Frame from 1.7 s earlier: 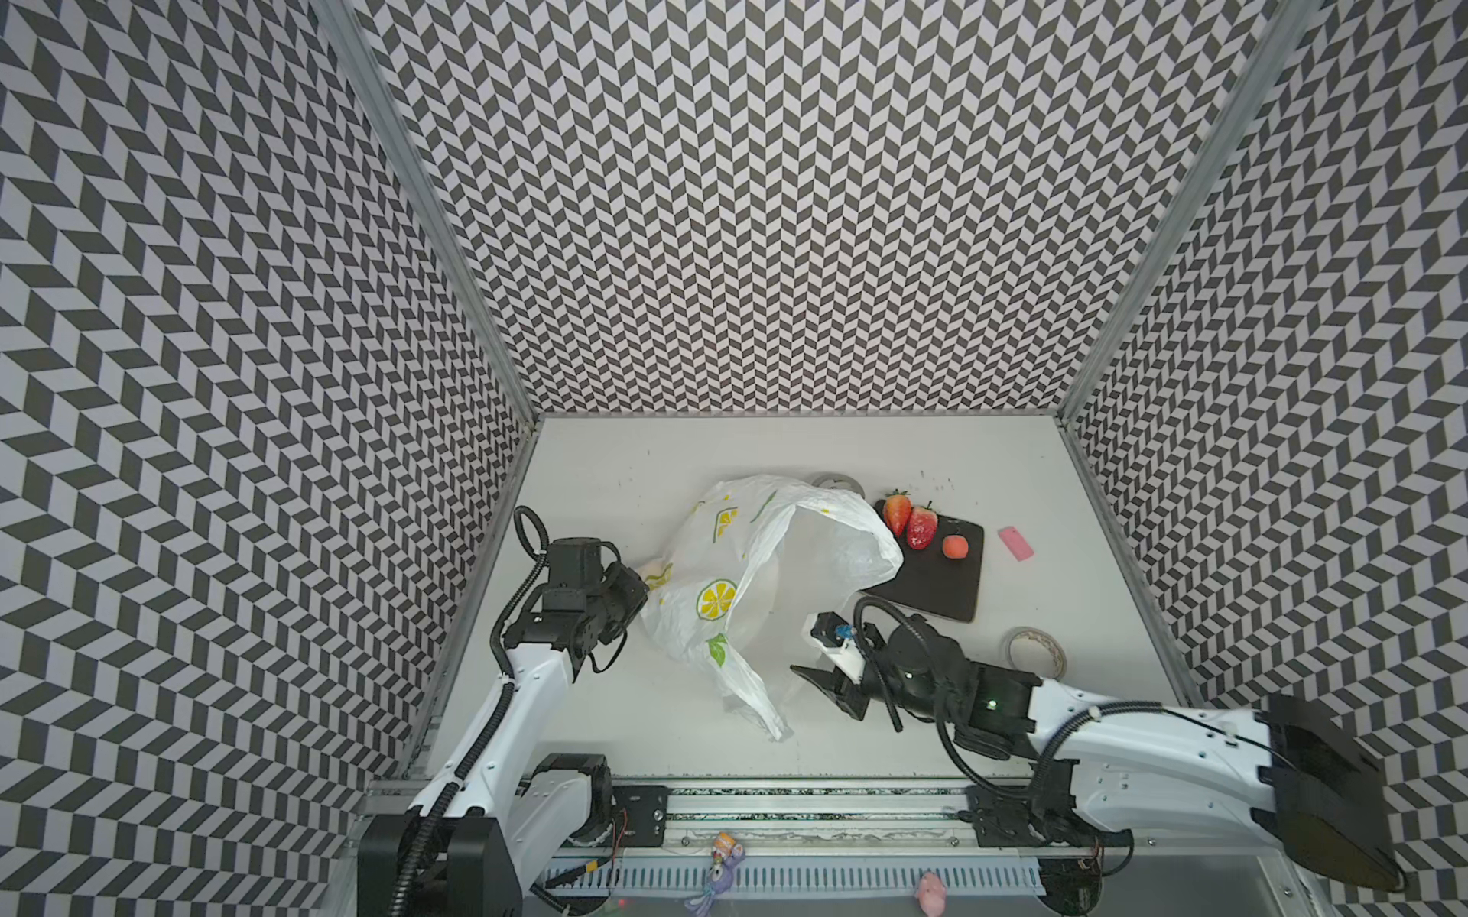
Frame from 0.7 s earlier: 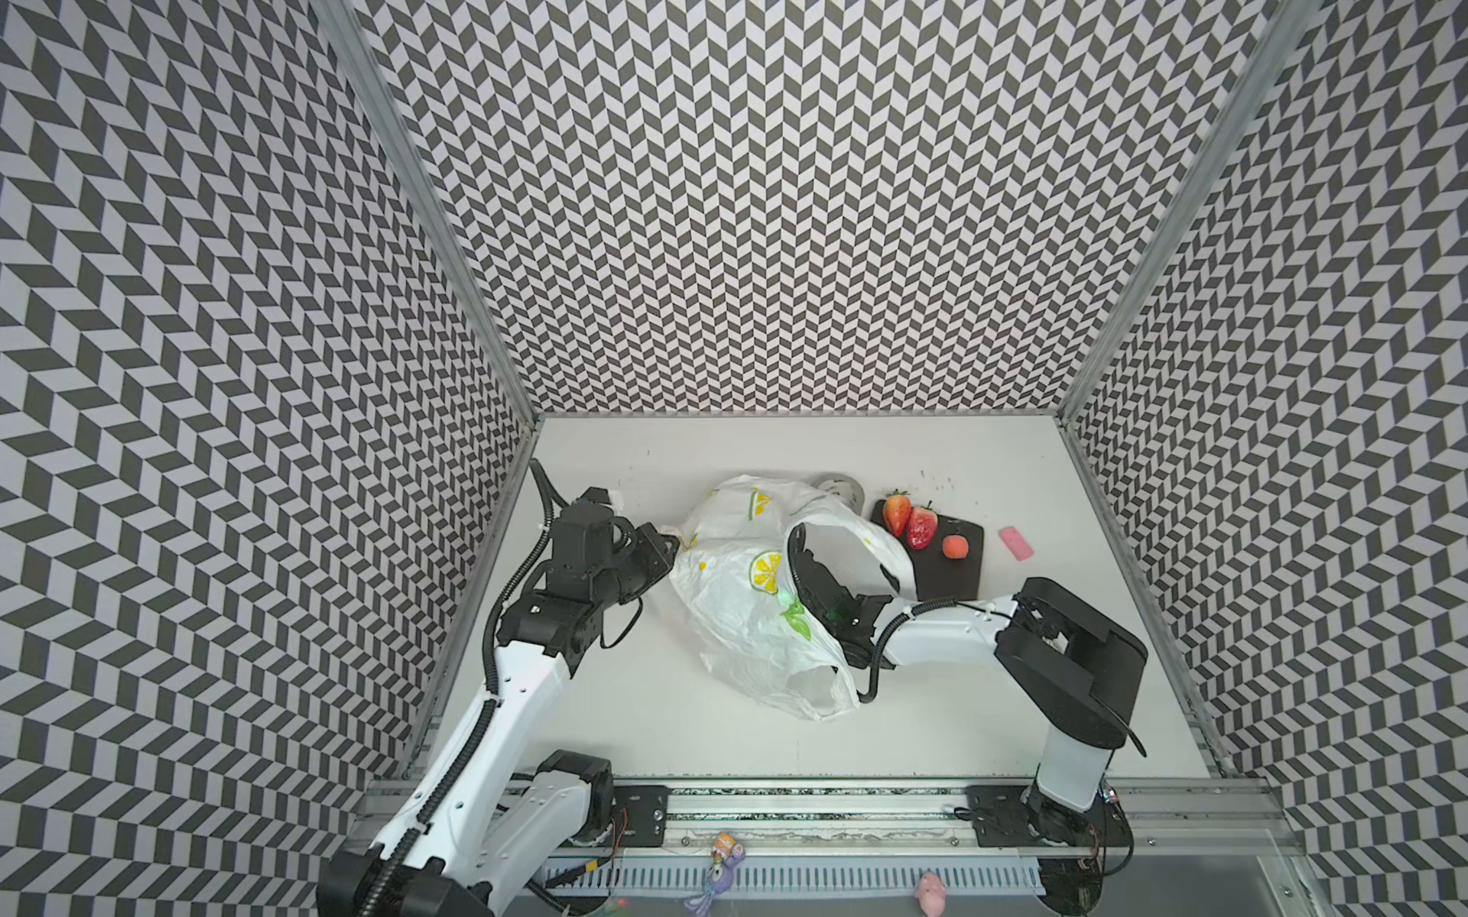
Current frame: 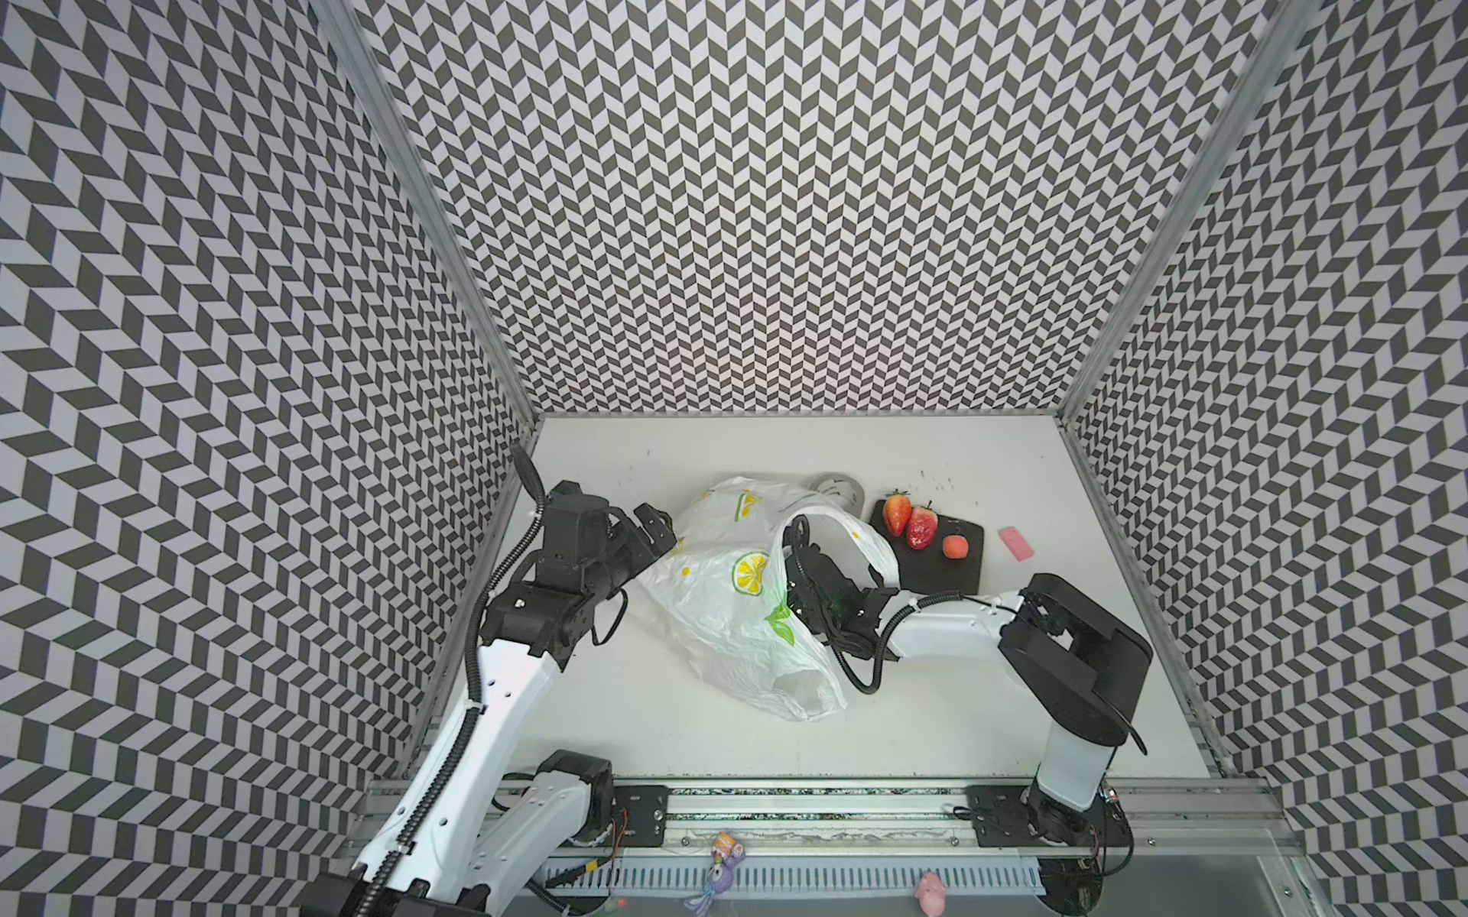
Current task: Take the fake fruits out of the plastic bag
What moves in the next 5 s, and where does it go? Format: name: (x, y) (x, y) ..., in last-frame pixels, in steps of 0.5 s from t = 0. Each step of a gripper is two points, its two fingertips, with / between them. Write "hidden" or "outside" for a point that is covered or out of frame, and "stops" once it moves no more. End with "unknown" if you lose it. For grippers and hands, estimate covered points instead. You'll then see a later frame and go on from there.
white plastic bag with lemon print: (759, 587) (762, 590) (765, 592) (765, 594) (758, 591) (745, 588) (732, 585) stops
robot's left gripper: (622, 555)/(669, 518) (677, 603)/(737, 586) (729, 651)/(790, 640) (741, 649)/(796, 640) (759, 637)/(763, 637) (706, 662)/(708, 662) (697, 668)/(698, 668) stops
robot's right gripper: (739, 599)/(772, 595) (734, 606)/(764, 599) (728, 606)/(757, 598) (725, 608)/(753, 600) (717, 611)/(744, 603) (728, 600)/(757, 595) (726, 596)/(760, 597) (720, 583)/(750, 600) (719, 583)/(732, 593) (737, 590)/(737, 590) (760, 600)/(761, 600)

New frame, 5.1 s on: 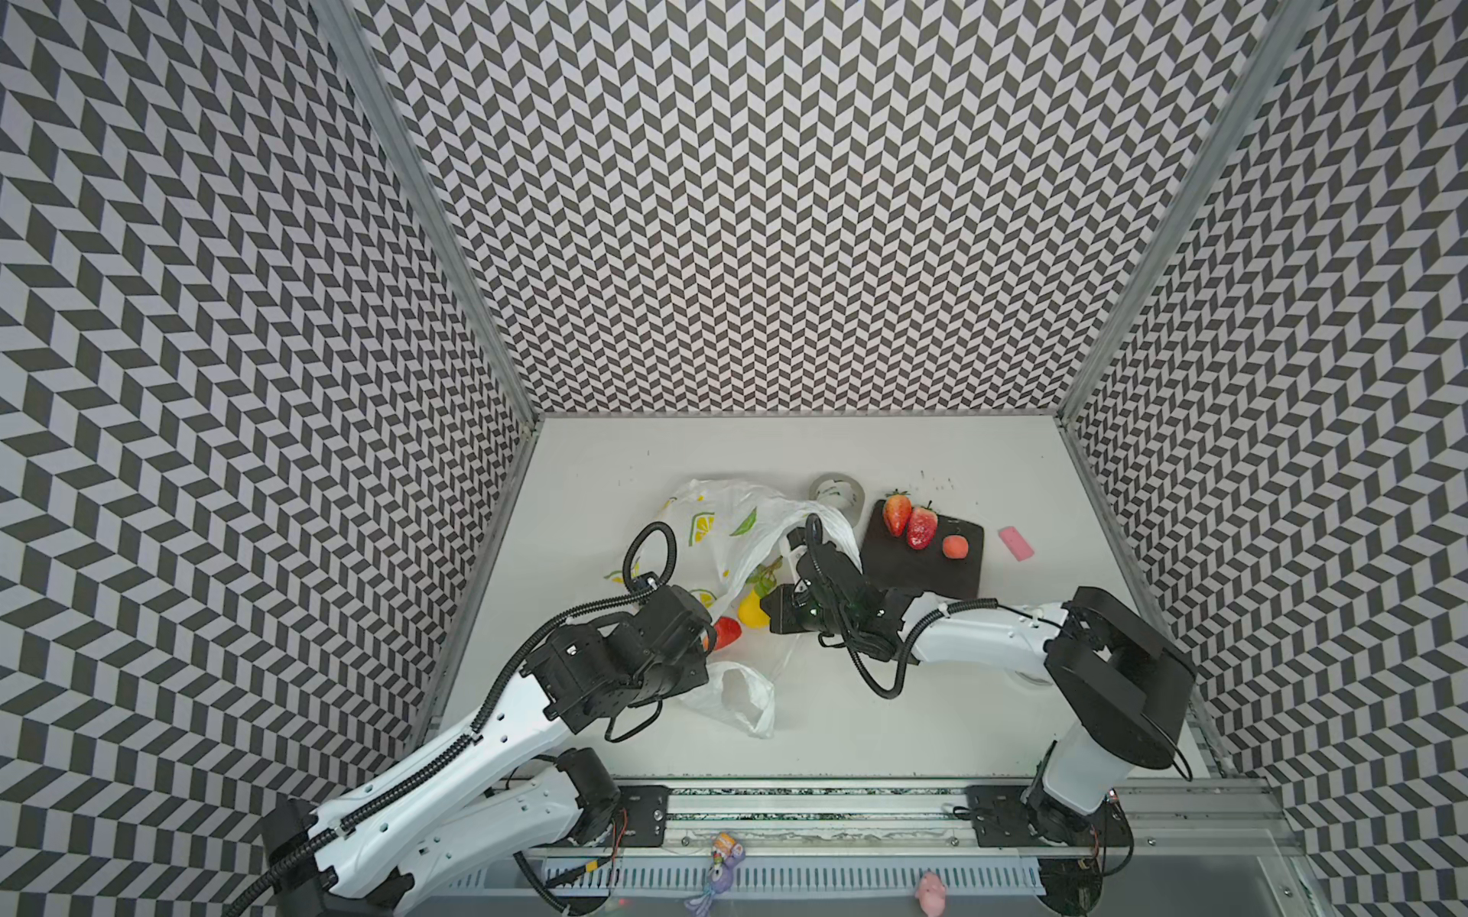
yellow fruit with green leaves: (757, 603) (752, 605) (780, 646) (842, 608) (917, 555) (895, 548) (885, 541) stops
robot's left gripper: (690, 664)/(691, 663) (690, 657)/(692, 657) (694, 647)/(695, 646) (698, 641)/(699, 640) stops
robot's right gripper: (762, 603)/(763, 603) (764, 612)/(765, 612) (792, 658)/(792, 657) (856, 618)/(857, 618) (925, 563)/(926, 563) (903, 559)/(904, 559) (882, 541)/(883, 540) (879, 533)/(893, 528) (875, 524)/(906, 514) (875, 553)/(895, 538) (796, 645)/(803, 624)

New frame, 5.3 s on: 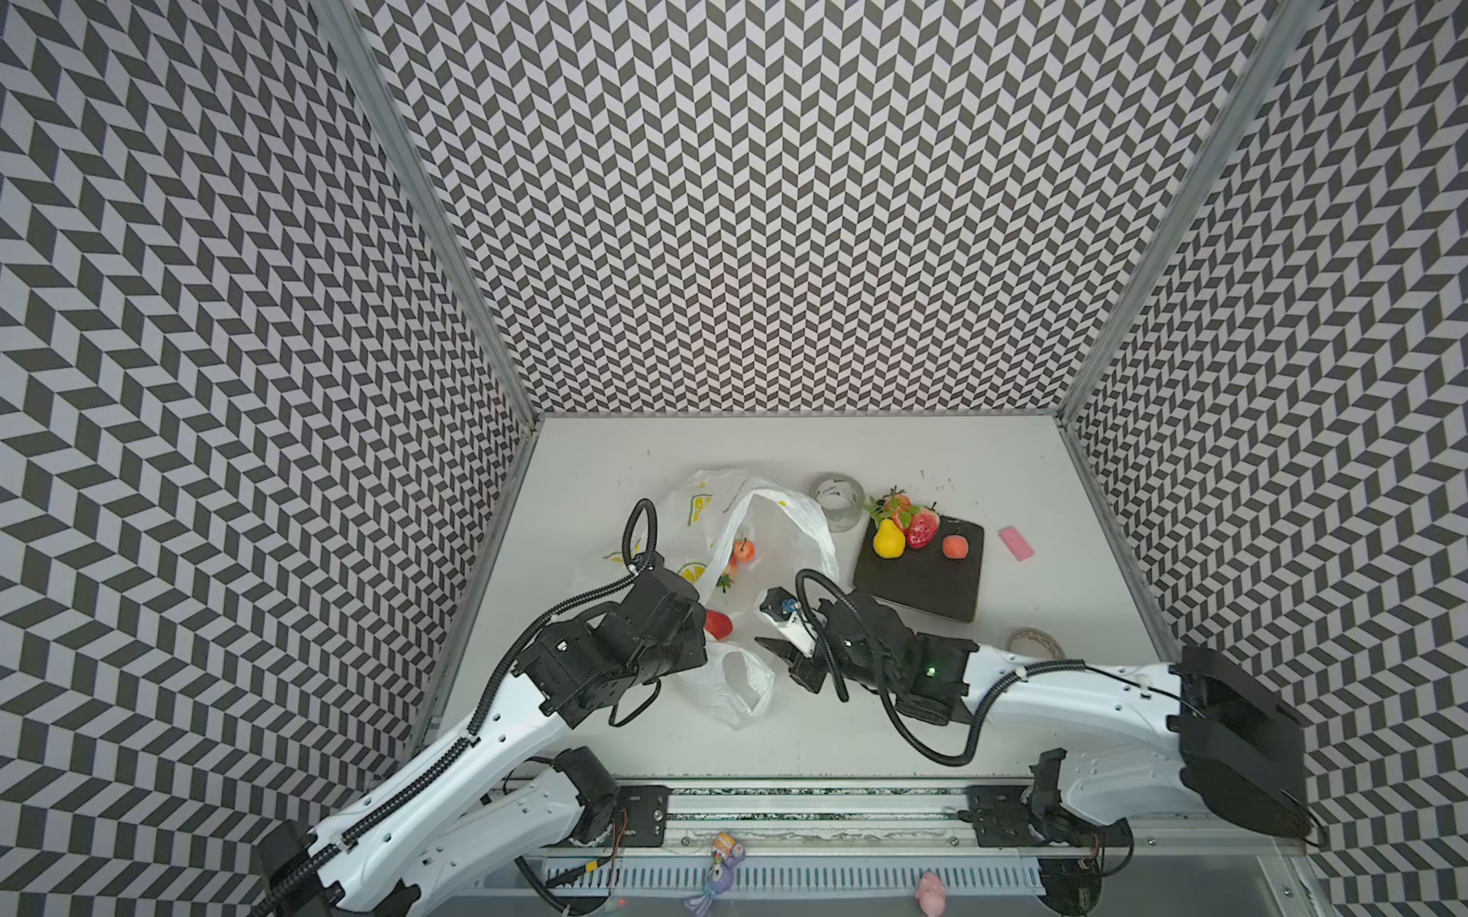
red-orange fake strawberry: (716, 624) (709, 626) (707, 626) (703, 627) (702, 628) hidden (724, 633) (768, 646) (831, 619) (885, 579) (872, 571)
robot's right gripper: (758, 637)/(767, 620) (723, 642)/(741, 619) (704, 639)/(726, 615) (695, 639)/(710, 607) (685, 637)/(695, 605) (685, 633)/(693, 607) (710, 642)/(719, 615) (750, 667)/(758, 637) (826, 641)/(843, 615) (867, 591)/(891, 582) (855, 577)/(877, 570)

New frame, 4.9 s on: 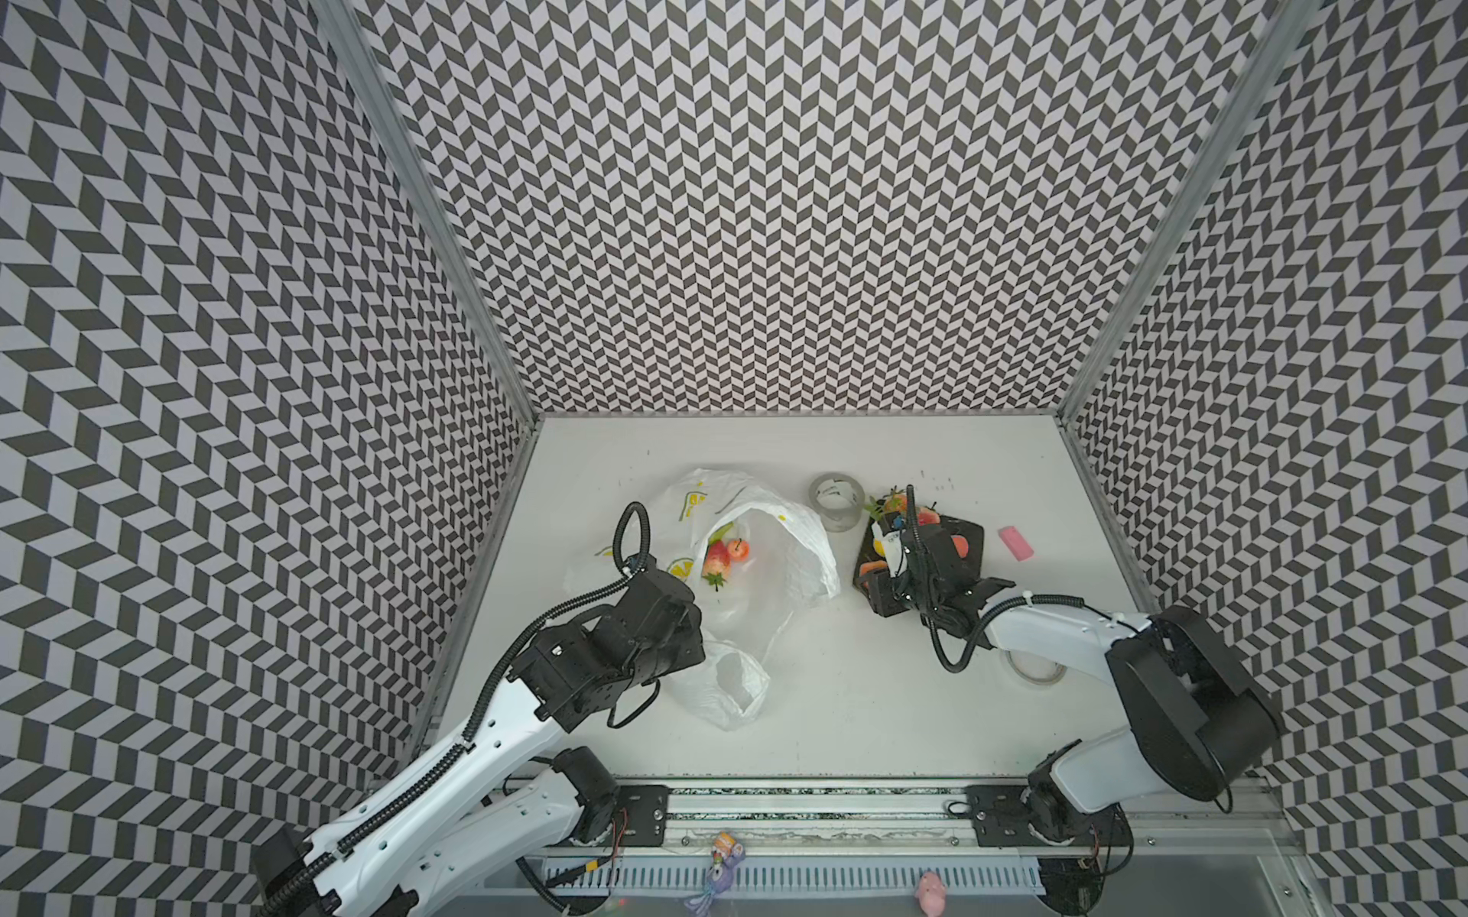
robot's right gripper: (859, 583)/(882, 576) (853, 572)/(875, 565) (856, 565)/(885, 557) (860, 552)/(894, 544) (839, 596)/(856, 573) (764, 648)/(774, 620) (720, 614)/(745, 596) (719, 575)/(749, 575) (708, 570)/(740, 574) (704, 563)/(735, 569) (707, 560)/(728, 564)

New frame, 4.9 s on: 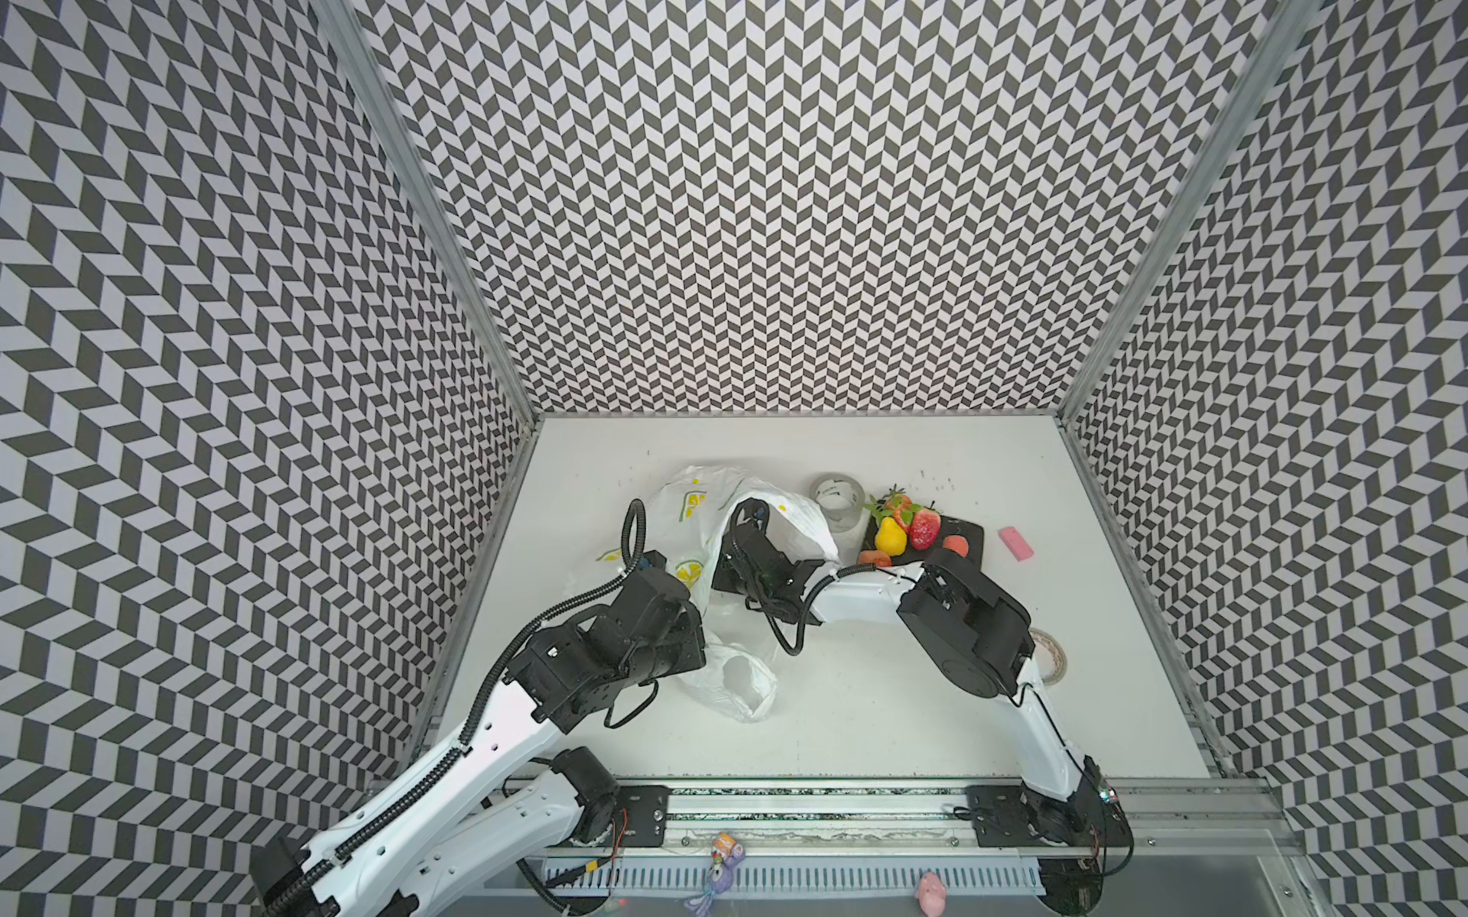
red fake strawberry with green top: hidden (727, 562) (740, 597) (783, 615) (875, 598) (915, 586) stops
robot's right gripper: (707, 560)/(728, 564) (718, 576)/(738, 577) (723, 622)/(741, 612) (773, 638)/(789, 620) (878, 608)/(900, 601) (912, 595)/(934, 596) (898, 596)/(920, 598) (893, 590)/(928, 593) (906, 538)/(933, 538) (782, 619)/(799, 594) (735, 606)/(752, 588)

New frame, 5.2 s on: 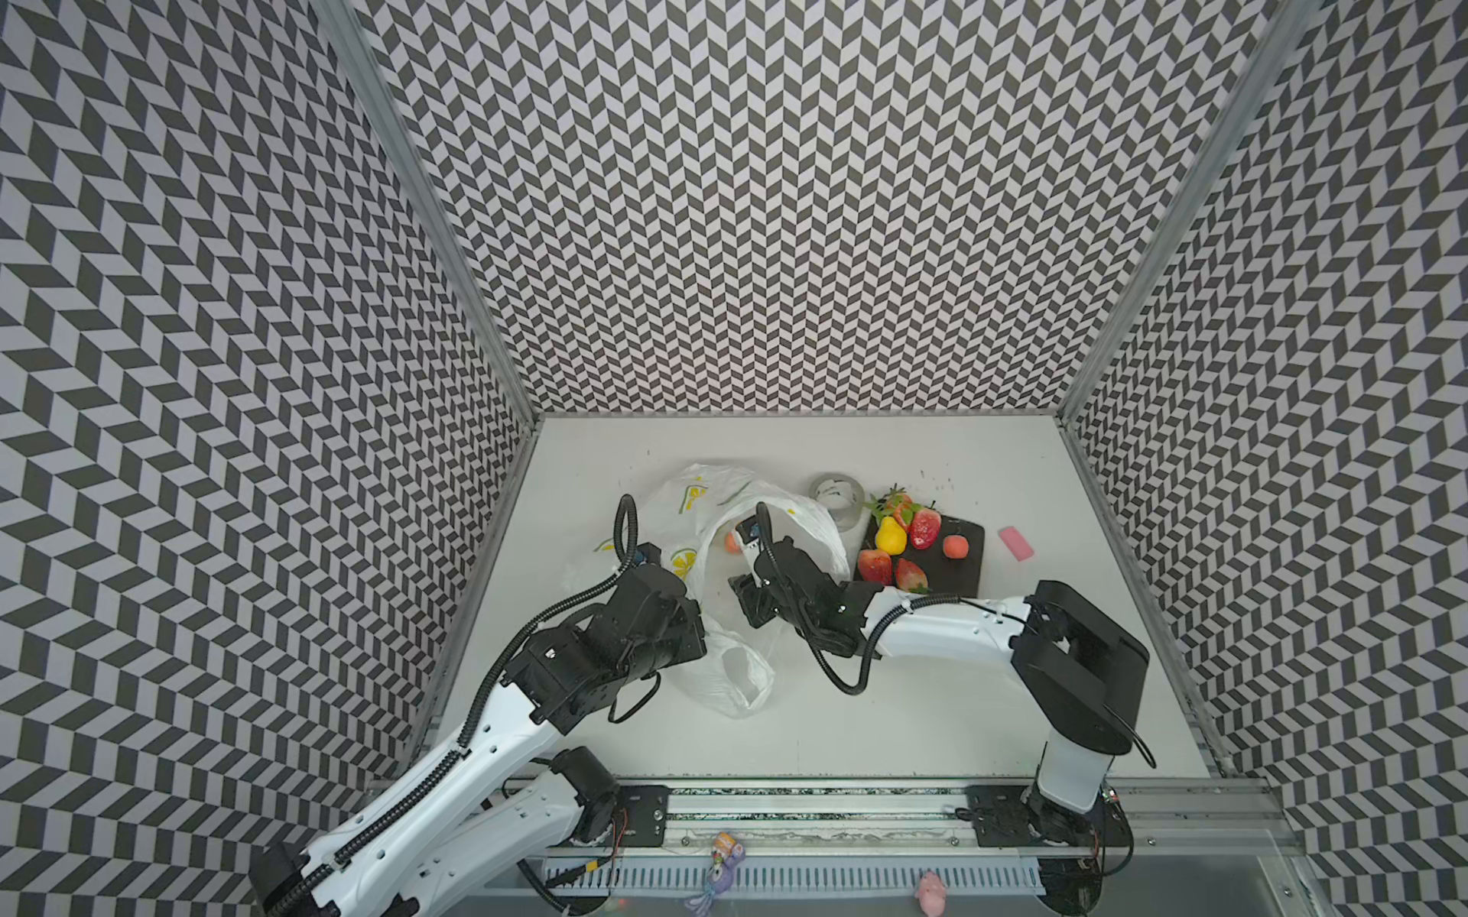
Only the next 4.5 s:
small round orange-pink fruit: (736, 541) hidden hidden hidden hidden hidden hidden (727, 585) (764, 594) (874, 563)
robot's right gripper: (731, 580)/(753, 567) (732, 554)/(759, 555) (728, 535)/(756, 545) (731, 517)/(757, 530) (728, 502)/(744, 512) (736, 518)/(737, 518) (730, 516)/(730, 516) (735, 564)/(736, 564) (776, 584)/(777, 584) (880, 549)/(880, 549)

